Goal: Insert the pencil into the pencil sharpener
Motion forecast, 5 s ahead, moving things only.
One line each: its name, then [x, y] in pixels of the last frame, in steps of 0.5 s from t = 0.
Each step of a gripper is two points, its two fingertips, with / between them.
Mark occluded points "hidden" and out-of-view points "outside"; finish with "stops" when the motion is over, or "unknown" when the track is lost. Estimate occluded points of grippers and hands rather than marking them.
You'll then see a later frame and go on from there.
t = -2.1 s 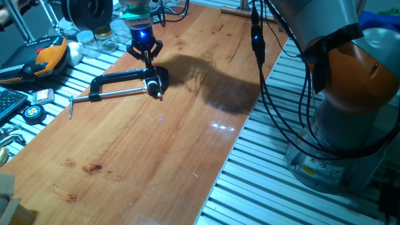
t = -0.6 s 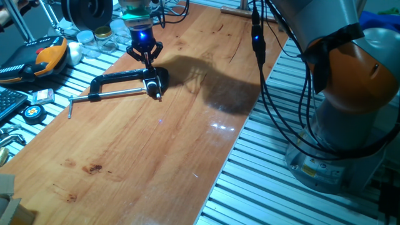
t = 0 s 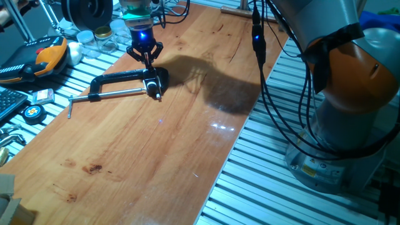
gripper: [147, 68]/[149, 67] [147, 68]/[149, 68] [145, 69]/[150, 68] [144, 68]/[152, 67] [141, 64]/[153, 62] [144, 60]/[148, 59] [143, 55]/[143, 55] [141, 52]/[141, 52] stops

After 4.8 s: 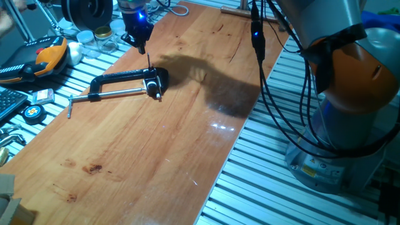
gripper: [141, 52]/[141, 52] [141, 52]/[141, 52] [145, 45]/[145, 45] [146, 42]/[146, 42] [146, 42]/[146, 42] [146, 42]/[146, 42] [148, 43]/[148, 43] [149, 43]/[149, 43] [152, 41]/[152, 41] [152, 43]/[152, 43] [151, 46]/[151, 46]

